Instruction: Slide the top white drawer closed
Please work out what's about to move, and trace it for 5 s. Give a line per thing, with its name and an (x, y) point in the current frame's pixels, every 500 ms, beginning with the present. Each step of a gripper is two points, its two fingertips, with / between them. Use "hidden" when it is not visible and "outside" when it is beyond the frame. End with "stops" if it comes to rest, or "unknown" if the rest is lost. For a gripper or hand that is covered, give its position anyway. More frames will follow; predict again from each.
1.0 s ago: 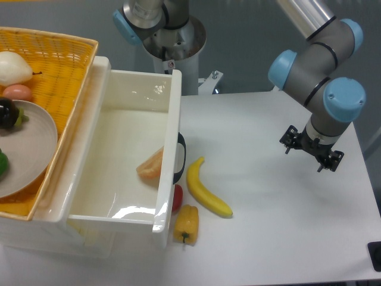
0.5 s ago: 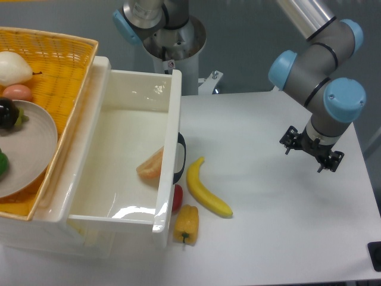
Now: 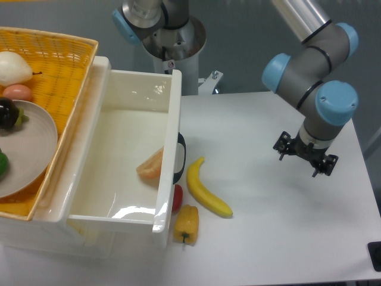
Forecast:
white drawer with black handle: (126, 151) (126, 151) (126, 151) (126, 151) (126, 151) (126, 151) (124, 151) (121, 151) (118, 150) (111, 151) (99, 152)
orange bread wedge: (154, 166) (154, 166) (154, 166) (154, 166) (154, 166) (154, 166) (153, 165) (150, 165) (148, 164) (141, 165) (130, 166)
gripper: (312, 172)/(282, 157) (305, 167)/(273, 158) (271, 170)/(249, 170) (236, 169)/(226, 168) (209, 168)/(201, 166) (204, 165)/(197, 164) (199, 164)/(192, 162) (191, 164)/(183, 162) (185, 161)/(178, 159) (179, 162)/(171, 159) (168, 163)/(160, 160)

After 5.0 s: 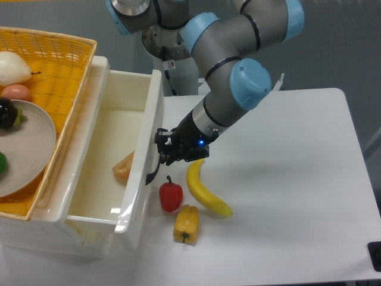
white drawer with black handle: (99, 152) (89, 151) (79, 151) (69, 150) (59, 149) (52, 149) (50, 150) stops
orange bread wedge: (130, 166) (123, 165) (114, 164) hidden hidden hidden hidden hidden hidden hidden hidden
gripper: (168, 163)/(160, 160) (161, 162)/(152, 160) (149, 161)/(140, 159) (140, 161)/(131, 158) (130, 161)/(121, 157) (124, 161)/(115, 157) (122, 163)/(112, 160) (120, 166)/(111, 163) (151, 168)/(138, 165) (238, 156)/(210, 153) (297, 162)/(261, 156)

